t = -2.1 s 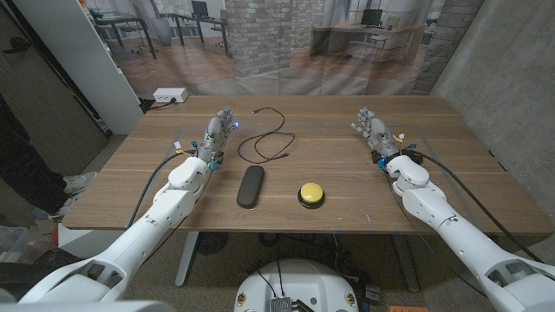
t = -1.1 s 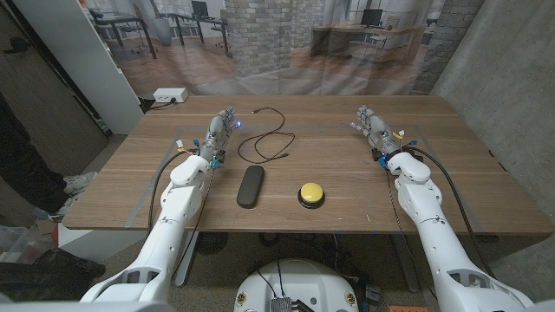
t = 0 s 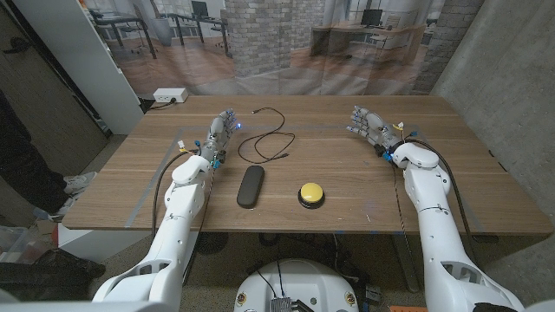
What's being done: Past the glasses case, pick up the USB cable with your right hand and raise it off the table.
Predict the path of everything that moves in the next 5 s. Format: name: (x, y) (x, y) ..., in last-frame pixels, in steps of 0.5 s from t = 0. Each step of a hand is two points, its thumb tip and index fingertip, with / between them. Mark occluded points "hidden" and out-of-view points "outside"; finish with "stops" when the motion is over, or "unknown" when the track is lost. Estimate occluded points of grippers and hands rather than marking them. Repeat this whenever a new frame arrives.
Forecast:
right robot hand: (356, 107)/(352, 113) (352, 108)/(349, 115) (348, 110)/(344, 119) (344, 112)/(340, 122) (341, 114)/(336, 124) (338, 116)/(333, 127) (335, 118)/(331, 130) (333, 120)/(328, 133) (328, 123)/(323, 136) (323, 125)/(318, 139) (318, 126)/(315, 141)

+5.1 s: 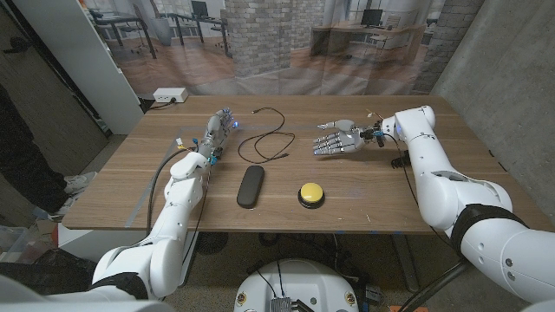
right robot hand: (317, 127)/(314, 141) (313, 128)/(310, 143) (309, 130)/(307, 145) (305, 132)/(303, 147) (302, 133)/(299, 146) (299, 133)/(295, 145) (295, 133)/(292, 146) (291, 134)/(289, 146) (285, 133)/(283, 145) (284, 136)/(279, 144) (283, 138)/(277, 142)

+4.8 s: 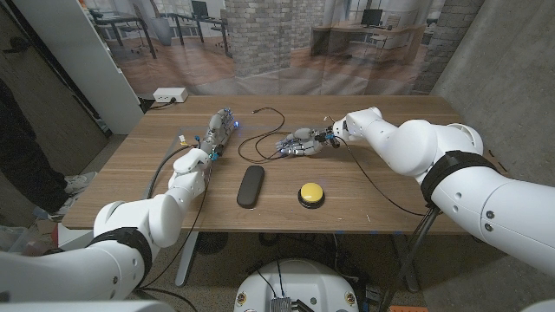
black USB cable: (268, 139) (269, 138) (272, 137) (277, 135) (283, 131) (287, 128) (290, 125) (294, 121) (299, 117) (303, 113) (306, 109)
right robot hand: (284, 139)/(277, 144) (282, 136)/(277, 139) (283, 131)/(278, 132) (287, 123)/(281, 125) (290, 114)/(285, 117) (294, 108)/(289, 111) (297, 103)/(291, 106) (299, 97)/(294, 99) (302, 90)/(296, 93) (305, 84)/(299, 86) (307, 78)/(302, 80)

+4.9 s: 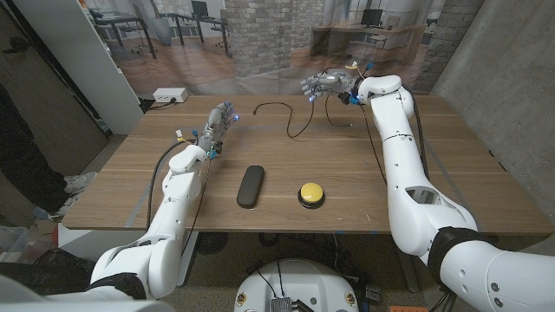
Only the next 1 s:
black USB cable: (305, 110) (308, 105) (311, 99)
right robot hand: (306, 80)/(301, 82) (309, 72)/(303, 75) (313, 64)/(306, 67)

